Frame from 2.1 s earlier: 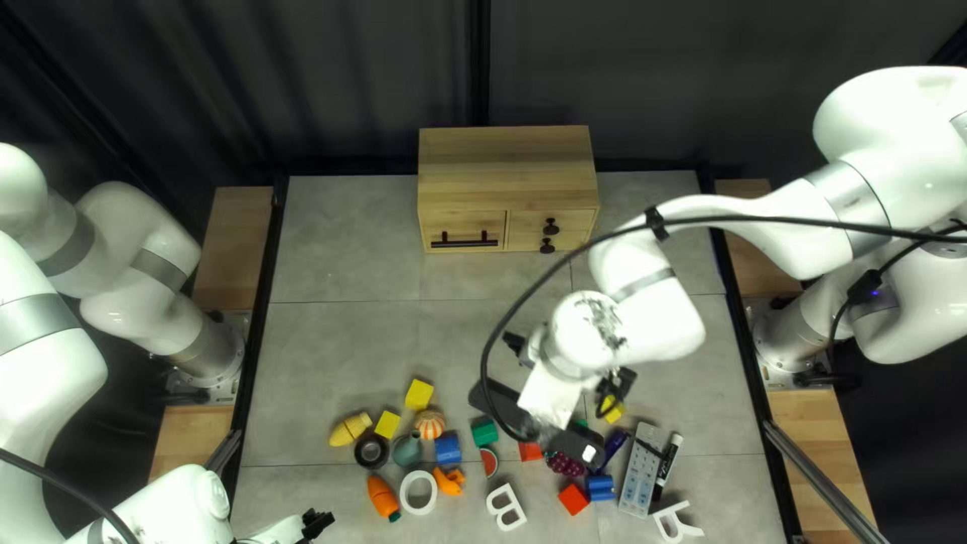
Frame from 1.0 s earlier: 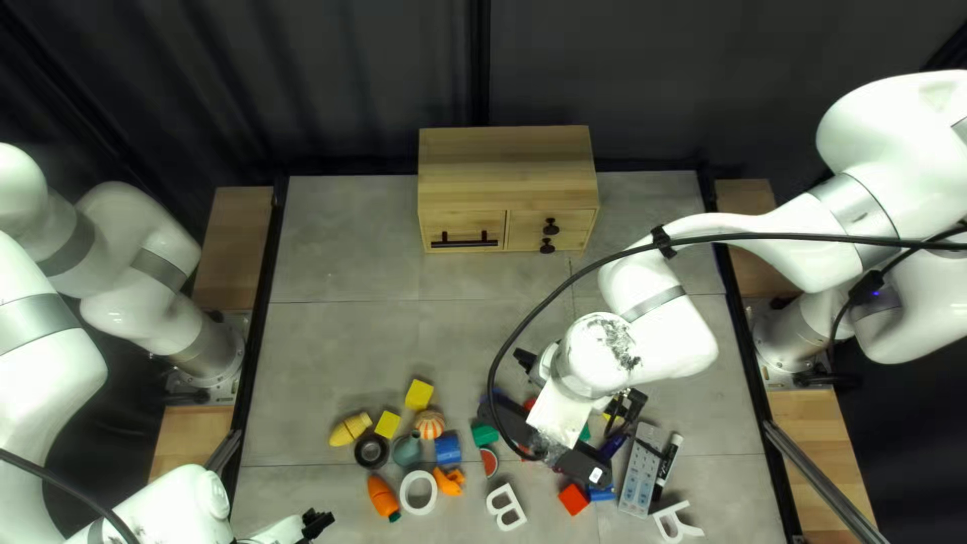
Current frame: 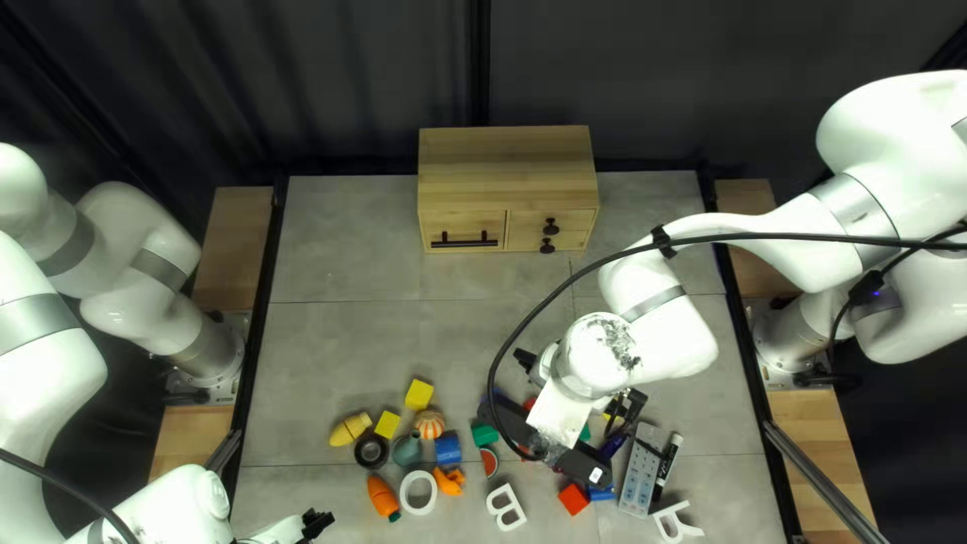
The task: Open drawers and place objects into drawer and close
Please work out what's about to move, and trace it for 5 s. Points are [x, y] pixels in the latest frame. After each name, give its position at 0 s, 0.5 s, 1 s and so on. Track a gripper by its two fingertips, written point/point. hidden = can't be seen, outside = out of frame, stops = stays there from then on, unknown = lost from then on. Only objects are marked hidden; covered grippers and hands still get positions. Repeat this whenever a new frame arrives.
right gripper: [544, 372]/[583, 402] [549, 376]/[589, 405] [553, 381]/[595, 407] [560, 378]/[601, 406] [551, 344]/[598, 360] [548, 333]/[597, 346] [550, 329]/[598, 338] [549, 313]/[598, 316] [547, 301]/[595, 302] [544, 294]/[592, 294] [544, 291]/[592, 291]

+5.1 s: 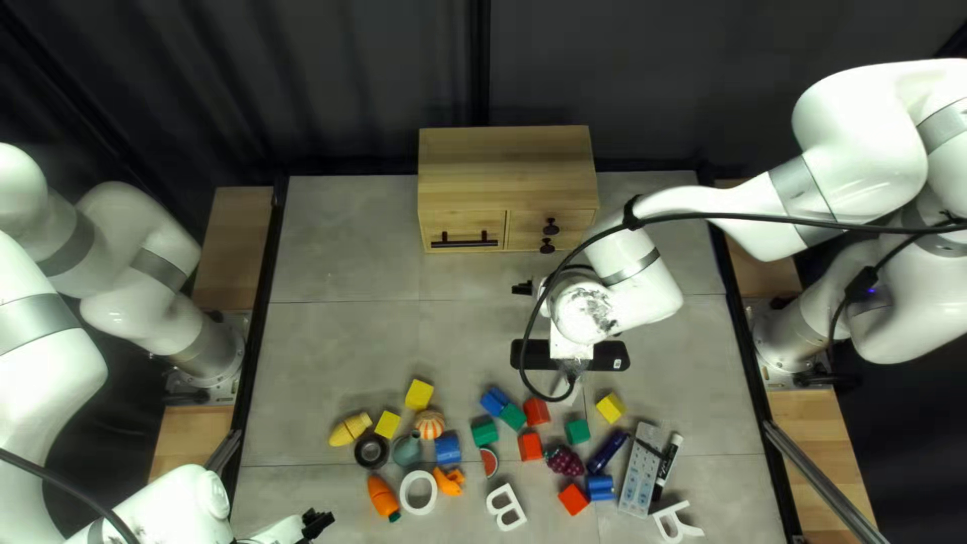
right gripper: [544, 290]/[592, 290] [538, 267]/[585, 267] [536, 256]/[582, 256] [534, 246]/[580, 245] [533, 237]/[578, 236] [535, 232]/[574, 230] [546, 230]/[560, 228] [546, 237]/[559, 235] [547, 244]/[558, 242] [537, 240]/[570, 238] [531, 235]/[575, 234]

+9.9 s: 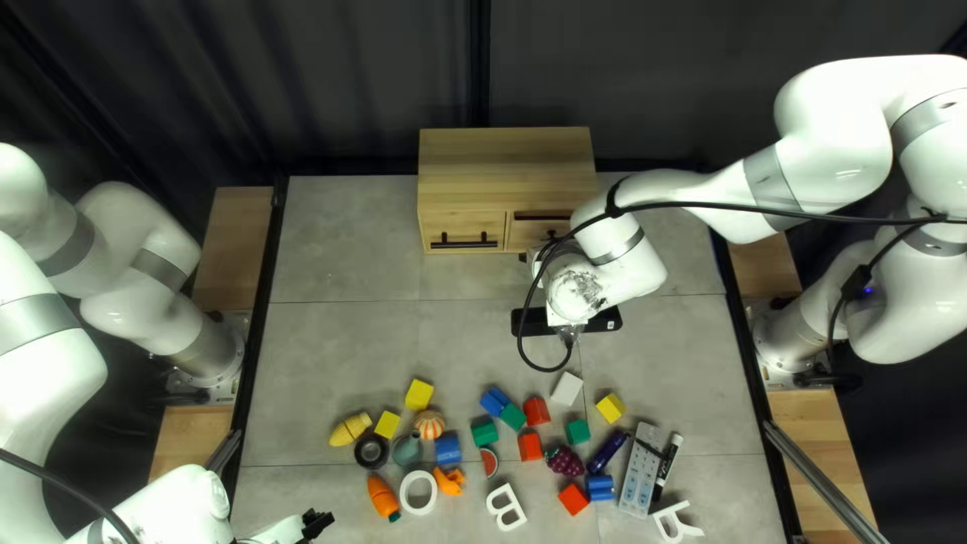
small wooden drawer with black knob: [550, 225] [550, 228] [550, 230] [551, 232] [553, 233] [553, 232] [553, 234] [552, 239] stops
right gripper: [545, 240]/[559, 239] [544, 243]/[558, 242] [544, 245]/[558, 243] [546, 247]/[559, 246] [548, 248]/[562, 246] [548, 246]/[562, 244] [548, 250]/[562, 248] [547, 256]/[561, 254] [545, 260]/[559, 259] stops

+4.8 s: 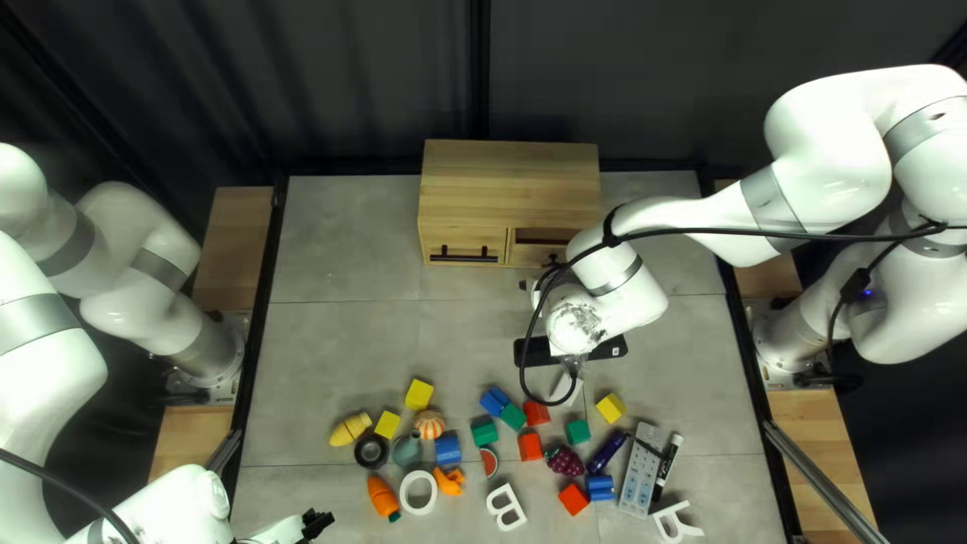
right gripper: [545, 263]/[559, 261] [545, 265]/[559, 264] [544, 270]/[561, 268] [536, 275]/[571, 272] [532, 282]/[577, 279] [533, 267]/[581, 266] [530, 252]/[578, 258] [537, 240]/[575, 269] [549, 236]/[573, 277] [558, 234]/[571, 281] [570, 212]/[565, 260]

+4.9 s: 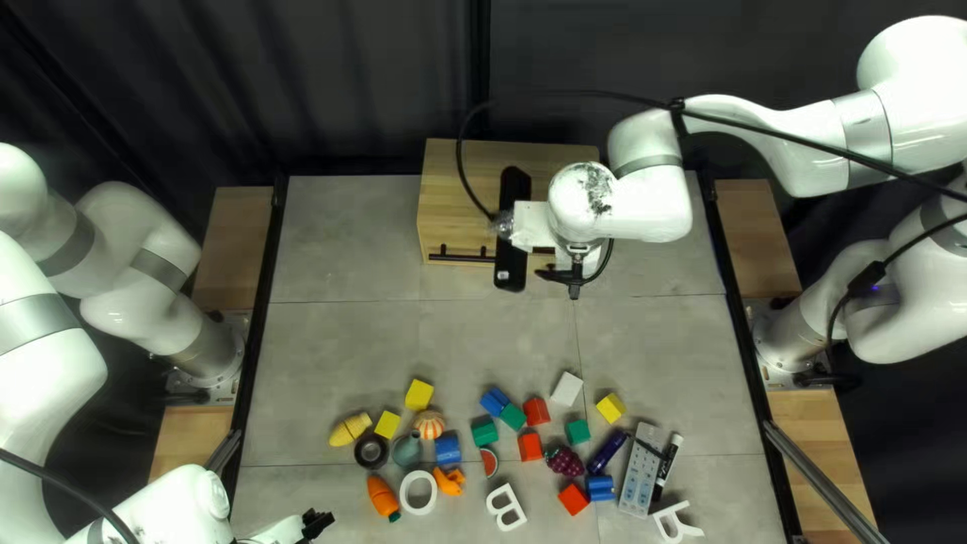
right gripper: [570, 209]/[567, 257] [570, 228]/[555, 275] [579, 216]/[566, 263] [588, 205]/[576, 252] [590, 201]/[580, 247] [588, 201]/[579, 247] [585, 202]/[577, 248] [580, 206]/[573, 251] [575, 204]/[569, 250] stops

